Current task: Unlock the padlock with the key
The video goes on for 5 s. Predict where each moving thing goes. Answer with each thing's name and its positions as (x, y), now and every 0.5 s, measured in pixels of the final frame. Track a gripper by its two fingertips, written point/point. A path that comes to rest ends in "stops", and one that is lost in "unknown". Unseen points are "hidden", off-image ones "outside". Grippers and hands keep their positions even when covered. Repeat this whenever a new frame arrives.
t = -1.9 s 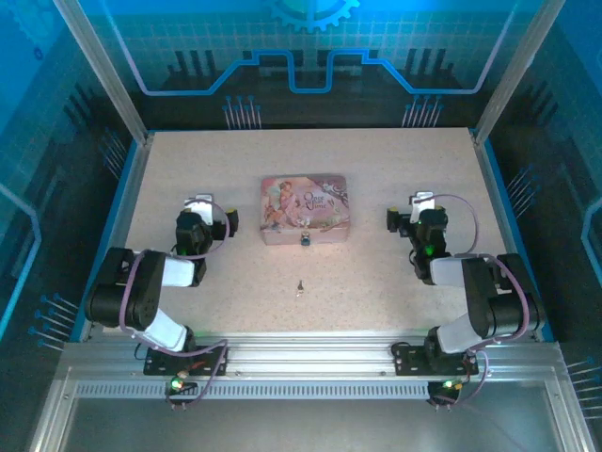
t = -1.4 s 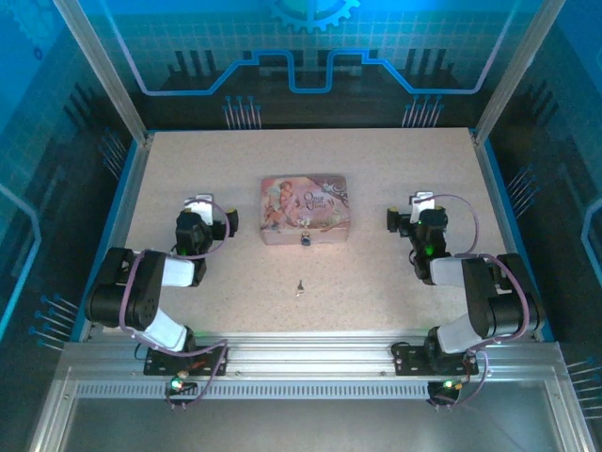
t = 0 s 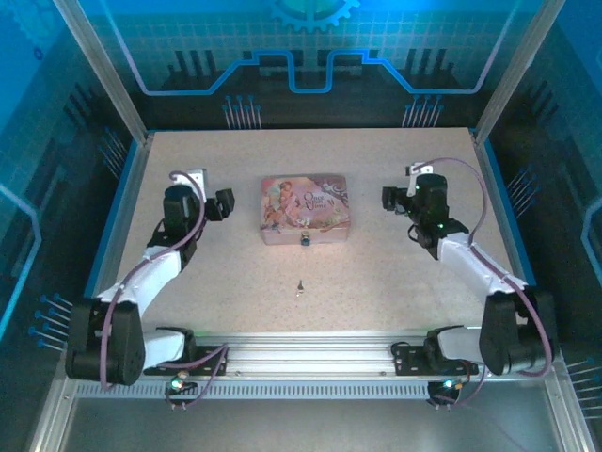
robot's left gripper: (203, 193)/(227, 192) (261, 262)/(270, 261) (281, 297)/(286, 296) (286, 297)/(291, 296) (288, 294)/(294, 292) (295, 281)/(300, 279) (296, 283)/(301, 281) (296, 284)/(302, 282) stops
robot's right gripper: (390, 189)/(419, 189) (327, 269)/(343, 266) (321, 300)/(329, 298) (319, 293)/(325, 292) (319, 294)/(324, 294) (325, 285)/(330, 284) (327, 289)/(332, 288) stops

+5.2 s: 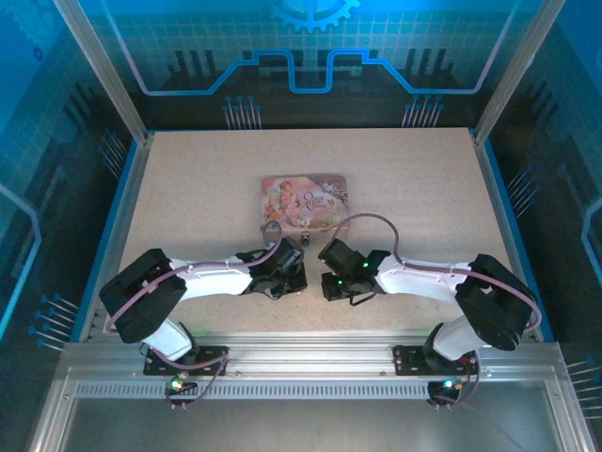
small silver key: (300, 288) (301, 287) (306, 282) (315, 270) (319, 264) (322, 262) (325, 263) (325, 264) hidden hidden hidden
robot's left gripper: (302, 284)/(302, 284) (303, 283)/(303, 283) (306, 277)/(306, 277) (312, 271)/(312, 271) (313, 264)/(313, 264) (319, 262)/(319, 262) (322, 262)/(322, 262) (323, 264)/(323, 264) (321, 259)/(322, 261) (284, 238)/(306, 253) (267, 244)/(286, 258)
robot's right gripper: (328, 290)/(332, 289) (330, 292)/(334, 291) (339, 279)/(342, 279) (342, 255)/(352, 256) (340, 240)/(347, 239) (333, 247)/(337, 243) (327, 257)/(330, 253) (325, 258)/(326, 257) (324, 254)/(324, 254) (317, 232)/(317, 232) (291, 229)/(291, 229)

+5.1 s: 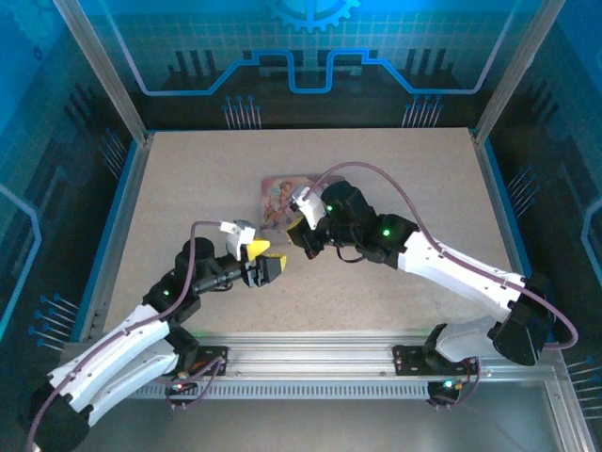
small silver key: hidden (292, 236) (290, 235) (291, 236) (288, 239) (272, 247) (266, 252) (264, 256) (262, 258) (262, 259) (267, 263)
robot's left gripper: (270, 244)/(285, 256) (289, 239)/(295, 248) (289, 232)/(290, 239) (291, 236)/(291, 237) (286, 237)/(287, 237) (269, 249)/(269, 249) (259, 261)/(259, 261) stops
robot's right gripper: (288, 231)/(288, 231) (292, 227)/(292, 227) (290, 227)/(290, 227) (293, 226)/(293, 226) (291, 228)/(295, 222) (304, 231)/(322, 225) (304, 260)/(323, 256) (297, 248)/(314, 246) (296, 241)/(312, 240) (303, 239)/(311, 238) (302, 239)/(307, 239)

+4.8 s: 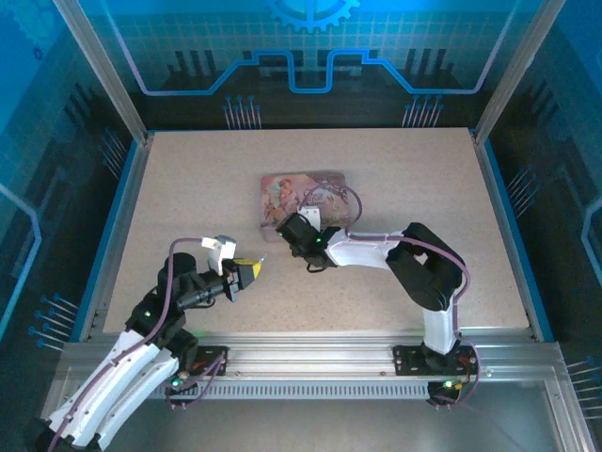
small silver key: (262, 259) (275, 269) (280, 266) (285, 262) (289, 253) (292, 249) (294, 247) stops
robot's left gripper: (258, 265)/(258, 265) (270, 272)/(270, 272) (277, 268)/(277, 268) (282, 265)/(282, 265) (288, 259)/(288, 259) (290, 250)/(290, 250) stops

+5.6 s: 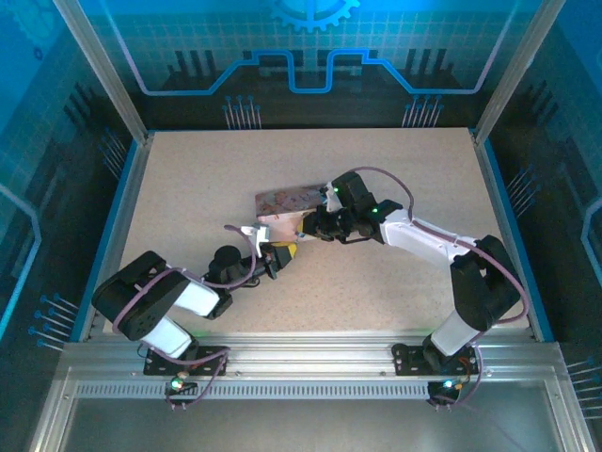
small silver key: (297, 243) (297, 242) (296, 242) (295, 241) (294, 241) (293, 239) (294, 245) (297, 257) (298, 261) (296, 259) (295, 255)
robot's left gripper: (294, 246)/(294, 246) (295, 246)/(295, 246) (293, 245)/(293, 245) (292, 244)/(292, 244) (292, 244)/(292, 244) (292, 237)/(292, 237) (294, 250)/(294, 250) (294, 259)/(294, 259) (294, 263)/(294, 263) (284, 247)/(287, 258) (293, 246)/(293, 252)
robot's right gripper: (302, 231)/(304, 232) (300, 231)/(303, 232) (303, 234)/(306, 234) (302, 232)/(303, 233) (301, 232)/(301, 232) (299, 239)/(299, 239) (301, 239)/(312, 238) (296, 250)/(297, 249) (296, 253)/(296, 253) (299, 251)/(299, 251) (297, 246)/(297, 246)

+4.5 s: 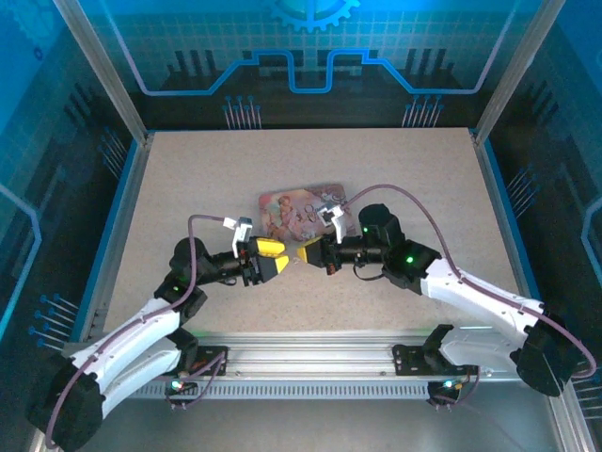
small silver key: (296, 259) (295, 255) (295, 250) (295, 250) (293, 249) (285, 255) (276, 262) (271, 266) (275, 266) (291, 267) (294, 263)
robot's left gripper: (284, 247)/(287, 258) (293, 246)/(293, 252) (293, 245)/(293, 252) (296, 251)/(296, 252) (290, 250)/(290, 250) (269, 263)/(269, 263) (267, 268)/(267, 268) (266, 270)/(266, 270) (269, 270)/(269, 270) (288, 269)/(288, 269) (291, 262)/(291, 262)
robot's right gripper: (299, 251)/(299, 251) (297, 246)/(297, 246) (298, 243)/(298, 243) (299, 243)/(299, 243) (303, 243)/(317, 235) (312, 267)/(333, 262) (304, 257)/(322, 255) (302, 253)/(313, 251) (307, 251)/(313, 250) (303, 246)/(307, 246) (302, 245)/(306, 245)

